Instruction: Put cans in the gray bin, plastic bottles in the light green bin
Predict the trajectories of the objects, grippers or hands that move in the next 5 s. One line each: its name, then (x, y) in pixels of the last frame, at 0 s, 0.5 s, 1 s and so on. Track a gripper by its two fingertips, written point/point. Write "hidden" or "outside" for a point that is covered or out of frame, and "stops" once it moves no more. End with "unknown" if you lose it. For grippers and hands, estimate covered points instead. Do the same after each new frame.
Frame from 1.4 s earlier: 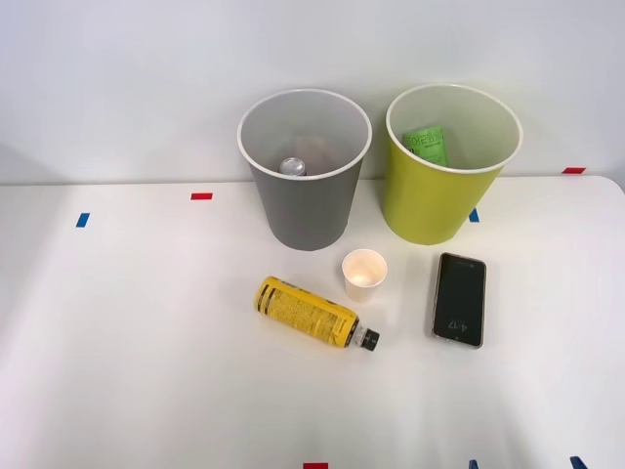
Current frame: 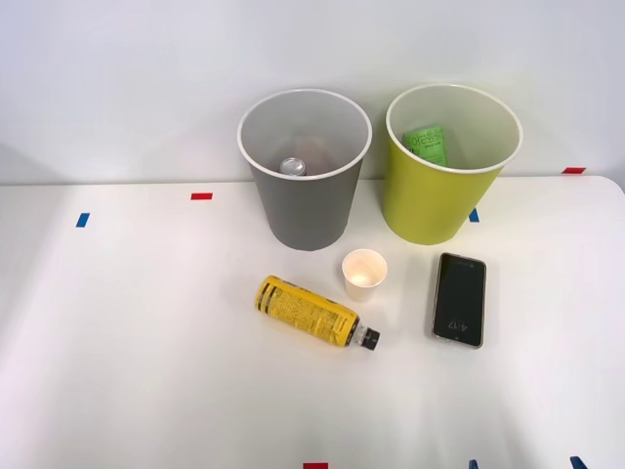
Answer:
robot's right gripper: (478, 467)/(572, 463) (478, 467)/(572, 463) (478, 467)/(572, 463) (477, 453)/(569, 446) (454, 416)/(531, 390) (440, 418)/(503, 377) (395, 369)/(446, 317) (351, 356)/(384, 282) (341, 351)/(364, 277) (315, 346)/(344, 277) (316, 340)/(343, 273)

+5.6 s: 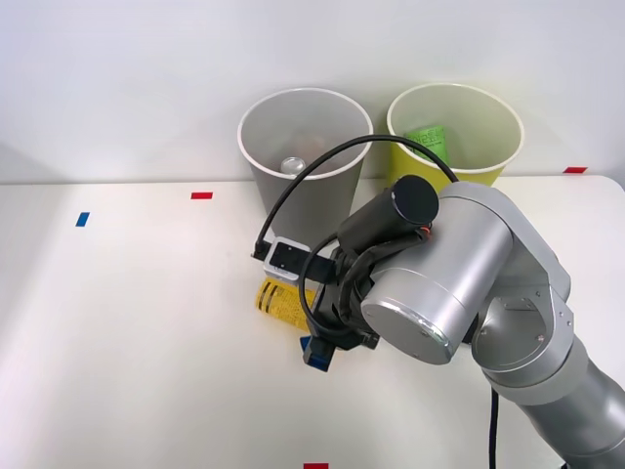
robot's right gripper: (305, 337)/(330, 271) (304, 342)/(327, 276) (302, 350)/(322, 282) (301, 352)/(321, 285) (295, 349)/(317, 284) (299, 348)/(322, 286) (285, 336)/(309, 278) (274, 330)/(298, 274) (274, 331)/(296, 276) (279, 330)/(300, 276) (282, 320)/(298, 281)

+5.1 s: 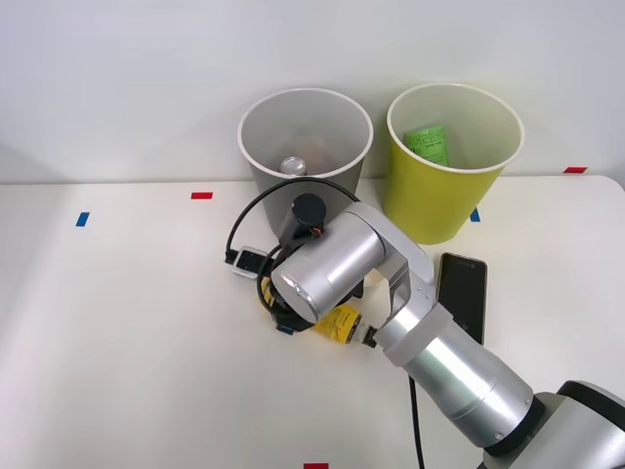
yellow plastic bottle with black cap: (316, 310) (308, 304) (289, 261) (303, 233) (338, 132) (453, 58) (458, 33) (459, 24) (442, 54) (453, 77) (468, 99)
robot's right gripper: (284, 316)/(296, 283) (280, 300)/(283, 293) (257, 248)/(261, 240) (265, 222)/(271, 215) (299, 94)/(308, 89) (439, 6)/(449, 3) outside outside outside outside (426, 0)/outside

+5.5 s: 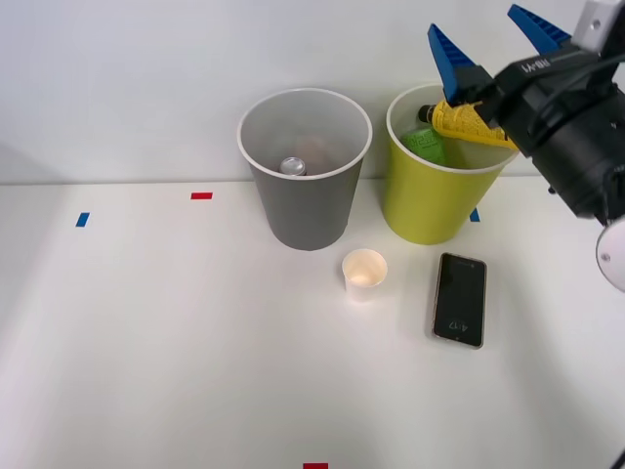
robot's right gripper: (434, 26)/(508, 8) (497, 110)/(575, 102) (532, 228)/(611, 233) (534, 274)/(616, 289) (534, 286)/(619, 299) (514, 311)/(594, 315) (483, 381)/(564, 370) (447, 425)/(528, 409) (434, 437)/(515, 423) stops

